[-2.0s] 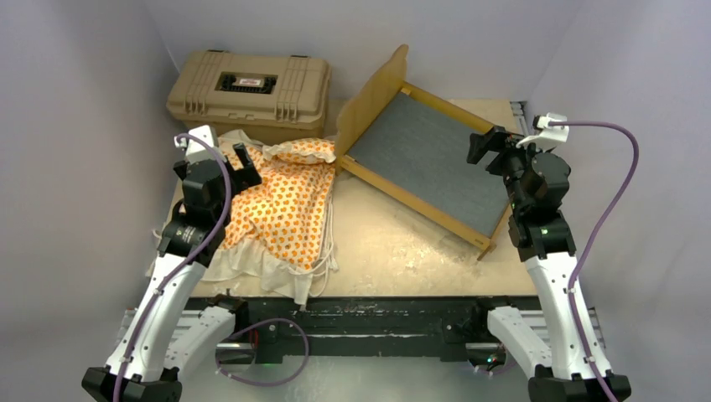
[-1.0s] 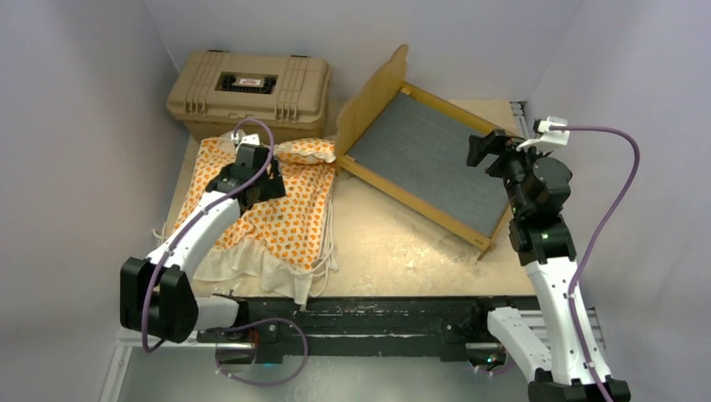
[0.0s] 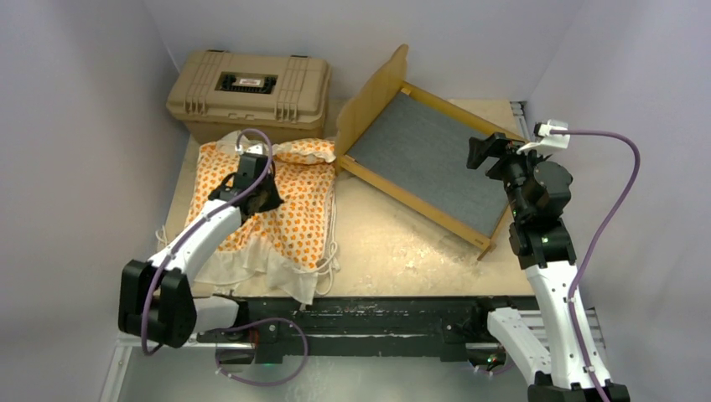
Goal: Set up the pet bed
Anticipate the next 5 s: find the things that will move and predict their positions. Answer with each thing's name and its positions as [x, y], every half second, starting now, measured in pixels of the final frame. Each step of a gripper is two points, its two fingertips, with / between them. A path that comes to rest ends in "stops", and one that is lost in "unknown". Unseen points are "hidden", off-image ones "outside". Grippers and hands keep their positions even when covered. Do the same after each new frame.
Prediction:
orange patterned ruffled cushion: [262, 213] [251, 204] [241, 187] [255, 168] [308, 152] [377, 153] [438, 175] [445, 198] [442, 211] [439, 223] [437, 227]
robot's left gripper: [276, 201]/[277, 201] [247, 170]/[248, 170] [213, 127]/[215, 126] [249, 109]/[250, 109] [333, 79]/[334, 79] [416, 77]/[417, 77] [478, 118]/[479, 119] [468, 161]/[470, 163] [406, 150]/[429, 165] [305, 149]/[338, 156] [262, 165]/[297, 171]
robot's right gripper: [474, 137]/[509, 143] [472, 137]/[508, 143] [473, 137]/[509, 143] [472, 137]/[508, 143] [478, 137]/[514, 144] [498, 134]/[534, 148] [530, 135]/[566, 157] [526, 137]/[562, 158] [483, 132]/[520, 140] [398, 165]/[428, 155] [393, 185]/[422, 175]

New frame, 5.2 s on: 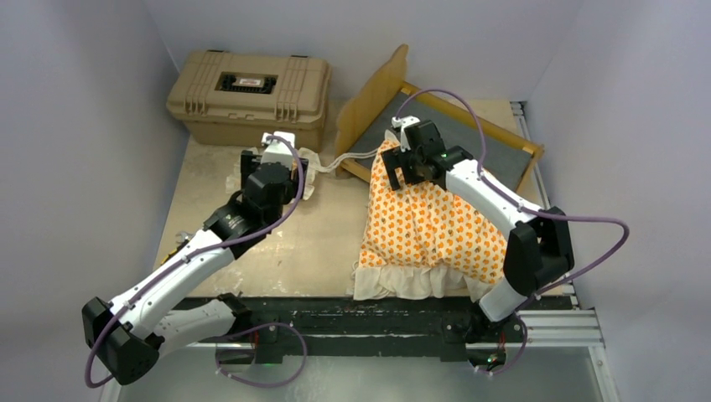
orange patterned ruffled cushion: [437, 228] [437, 228] [435, 228] [429, 223] [425, 193] [423, 163] [421, 170] [421, 168] [421, 168] [421, 167] [428, 164]
robot's right gripper: [394, 181]/[422, 171] [393, 170]/[421, 160] [381, 159]/[411, 151] [396, 160]/[396, 160] [438, 89]/[438, 89] [458, 53]/[458, 53] [418, 89]/[438, 85] [486, 102]/[517, 110] [487, 139]/[507, 151] [475, 163]/[481, 167] [505, 123]/[505, 123]

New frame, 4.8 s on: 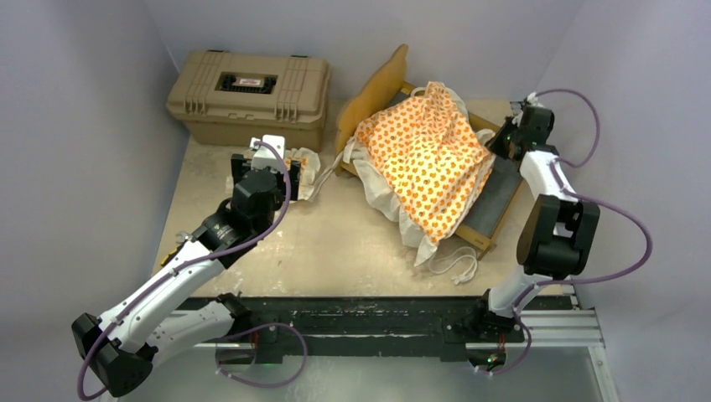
orange patterned ruffled cushion: [422, 165] [440, 162] [451, 162] [453, 164] [454, 164] [454, 163] [449, 161] [439, 160] stops
robot's left gripper: [253, 167]/[289, 171] [252, 167]/[289, 171] [252, 167]/[289, 171] [253, 167]/[289, 171] [257, 168]/[292, 173] [259, 168]/[294, 174] [259, 170]/[294, 175] [261, 171]/[295, 176] [278, 174]/[310, 182] [318, 169]/[342, 173] [327, 165]/[339, 167]
robot's right gripper: [488, 145]/[488, 145] [535, 110]/[535, 110] [545, 100]/[546, 100] [540, 117]/[552, 122] [452, 69]/[475, 72] [415, 112]/[431, 112] [406, 102]/[406, 102] [393, 109]/[394, 109] [398, 93]/[422, 90] [413, 148]/[439, 146] [414, 162]/[440, 159]

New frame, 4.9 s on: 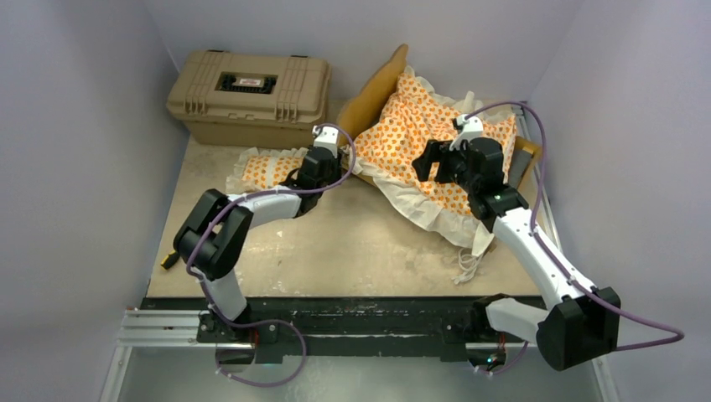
orange patterned ruffled cushion: [437, 160] [437, 160] [437, 160] [437, 158] [437, 158] [438, 154] [438, 154] [438, 154] [434, 158] [423, 167] [422, 169]
robot's left gripper: [326, 164]/[339, 166] [338, 167]/[339, 167] [335, 160]/[336, 160] [332, 164]/[333, 164] [332, 148]/[346, 151] [338, 131]/[340, 131] [331, 144]/[340, 146] [338, 133]/[348, 137] [340, 142]/[342, 143] [328, 170]/[330, 171] [312, 180]/[327, 182]
robot's right gripper: [414, 162]/[440, 159] [413, 169]/[439, 168] [430, 172]/[460, 180] [447, 166]/[476, 177] [443, 147]/[473, 155] [434, 152]/[464, 157] [426, 158]/[455, 160] [425, 161]/[453, 161] [421, 162]/[449, 162] [391, 179]/[416, 174] [393, 180]/[418, 174]

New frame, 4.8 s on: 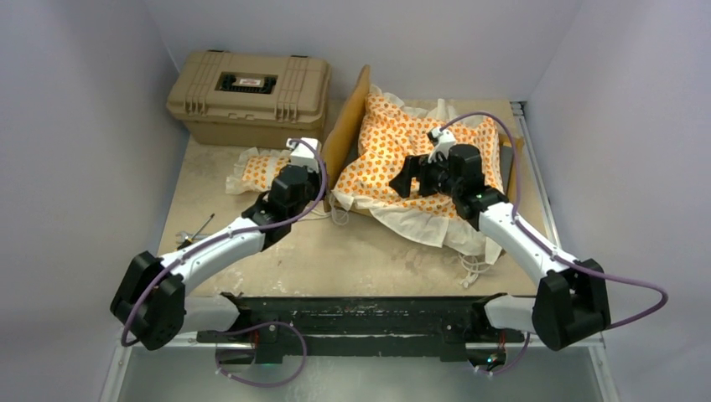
robot's left gripper: [317, 174]/[329, 176] [311, 211]/[322, 211] [328, 221]/[336, 221] [339, 211]/[340, 211] [359, 173]/[360, 173] [307, 212]/[317, 212] [312, 216]/[322, 216] [323, 229]/[328, 229] [324, 229]/[325, 229] [328, 204]/[329, 204] [316, 189]/[318, 190]
robot's right gripper: [391, 182]/[416, 177] [394, 183]/[419, 177] [393, 182]/[418, 176] [393, 182]/[418, 176] [392, 183]/[416, 174] [386, 189]/[408, 178] [378, 193]/[400, 180] [378, 192]/[401, 179] [379, 190]/[402, 178] [379, 191]/[401, 178] [358, 197]/[381, 182]

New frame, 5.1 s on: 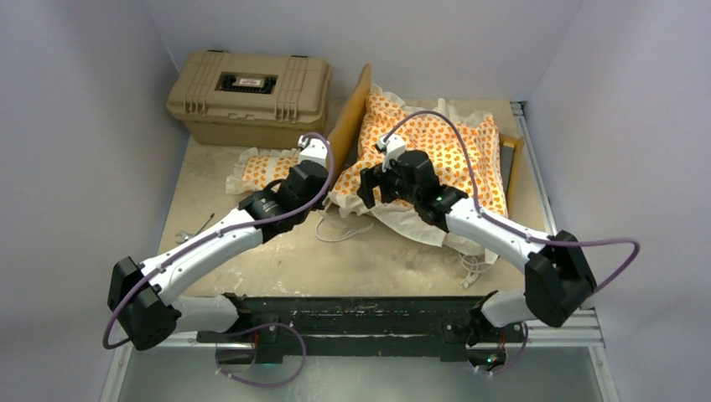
robot's left gripper: [315, 189]/[316, 189] [327, 188]/[328, 189] [341, 178]/[342, 178] [348, 169]/[350, 169] [346, 170]/[347, 170] [354, 168]/[355, 168] [356, 167]/[357, 168] [316, 159]/[335, 164] [310, 207]/[327, 208] [330, 210]/[343, 212] [335, 212]/[339, 212]
robot's right gripper: [359, 191]/[384, 178] [381, 173]/[411, 167] [411, 159]/[443, 161] [393, 152]/[423, 147] [359, 206]/[374, 196] [349, 199]/[358, 189] [346, 195]/[346, 195] [349, 179]/[349, 179] [351, 181]/[351, 181] stops

